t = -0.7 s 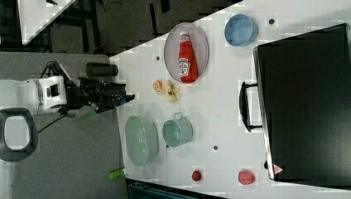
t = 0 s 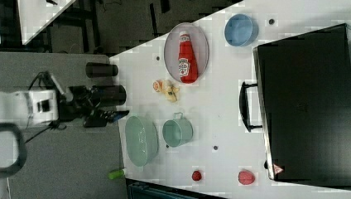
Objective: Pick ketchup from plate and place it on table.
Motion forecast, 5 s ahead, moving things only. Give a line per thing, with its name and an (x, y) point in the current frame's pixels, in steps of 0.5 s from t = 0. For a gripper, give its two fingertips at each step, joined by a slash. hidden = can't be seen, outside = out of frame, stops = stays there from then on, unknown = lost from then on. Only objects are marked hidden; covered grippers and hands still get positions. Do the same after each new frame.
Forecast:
red ketchup bottle: (187, 59) (187, 59) (187, 59) (187, 56) (186, 51) (183, 52) (180, 54) (170, 57) (152, 61) (157, 71) (182, 88)
black robot gripper: (129, 112)/(120, 109) (154, 96)/(146, 92) (180, 81)/(172, 75) (193, 69)/(184, 64) (197, 59)/(187, 56) (195, 61)/(185, 57) (193, 64)/(183, 60) (185, 69)/(173, 65) (169, 75)/(156, 71) (174, 86)/(161, 82) (197, 102)/(185, 99)

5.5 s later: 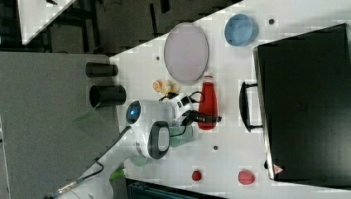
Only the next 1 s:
red ketchup bottle: (208, 105) (212, 105) (215, 105)
black robot gripper: (221, 119)/(211, 116) (192, 100)/(179, 92) (163, 82)/(146, 68)

